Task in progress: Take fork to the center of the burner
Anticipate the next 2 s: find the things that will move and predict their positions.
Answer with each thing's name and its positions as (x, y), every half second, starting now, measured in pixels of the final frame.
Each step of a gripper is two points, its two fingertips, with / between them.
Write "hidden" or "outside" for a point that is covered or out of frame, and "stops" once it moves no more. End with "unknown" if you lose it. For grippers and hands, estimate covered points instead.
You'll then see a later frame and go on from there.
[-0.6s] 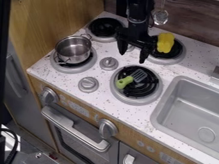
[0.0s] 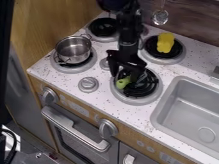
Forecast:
green-handled grey spatula: (132, 78) (130, 76) (129, 64) (120, 48) (118, 47)
black robot gripper: (114, 76)/(133, 82) (114, 77)/(129, 85) (122, 68)/(130, 71) (114, 52)/(122, 55) (112, 52)/(120, 54)

